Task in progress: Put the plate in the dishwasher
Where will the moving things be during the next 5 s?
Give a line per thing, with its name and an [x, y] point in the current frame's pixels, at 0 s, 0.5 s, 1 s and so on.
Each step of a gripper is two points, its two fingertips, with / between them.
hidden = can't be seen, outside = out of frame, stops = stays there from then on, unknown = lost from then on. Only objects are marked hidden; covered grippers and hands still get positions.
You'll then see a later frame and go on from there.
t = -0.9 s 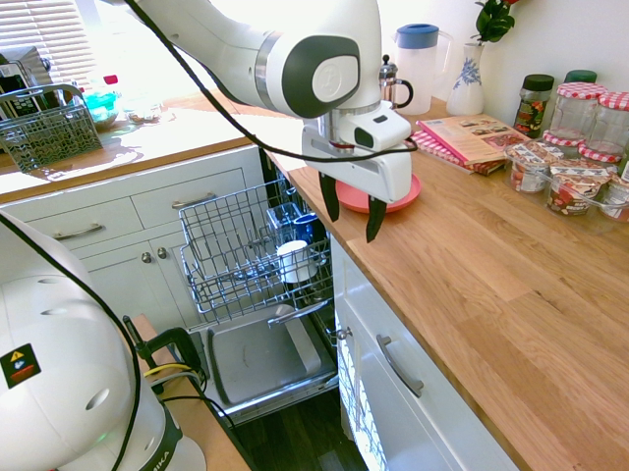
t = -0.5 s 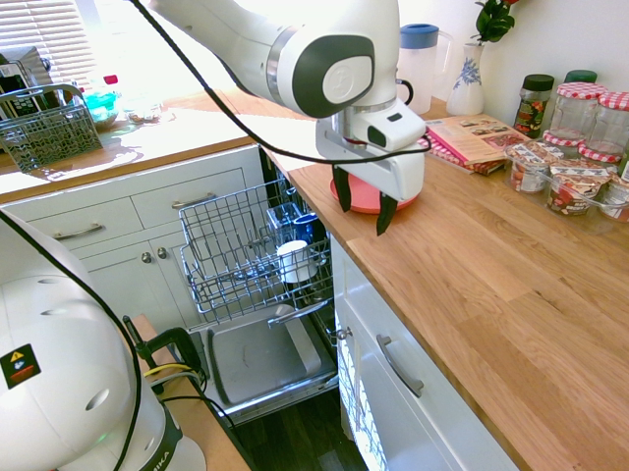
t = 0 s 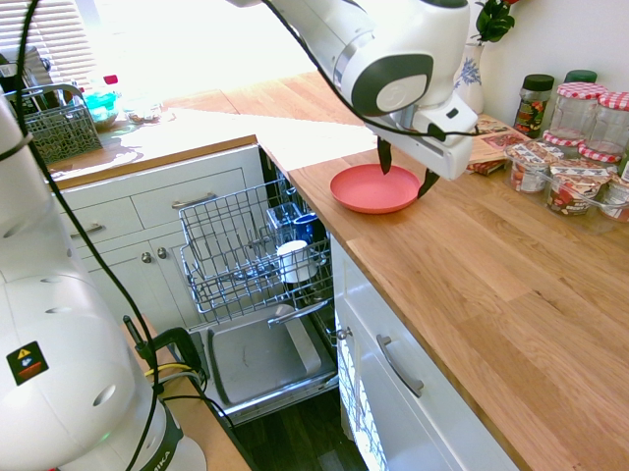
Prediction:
pink plate: [375, 188] [375, 188] [371, 187] [366, 186] [362, 182] [358, 170] [284, 146] [227, 180] [247, 199] [243, 211] [238, 224]
robot gripper: [385, 174]/[419, 198] [384, 178]/[416, 204] [383, 187]/[405, 206] [383, 195]/[396, 208] [388, 194]/[392, 202] [394, 169]/[396, 177] [311, 123]/[315, 128] [234, 149]/[239, 150] [240, 169]/[245, 167] [232, 184]/[238, 180] [224, 198]/[232, 194]

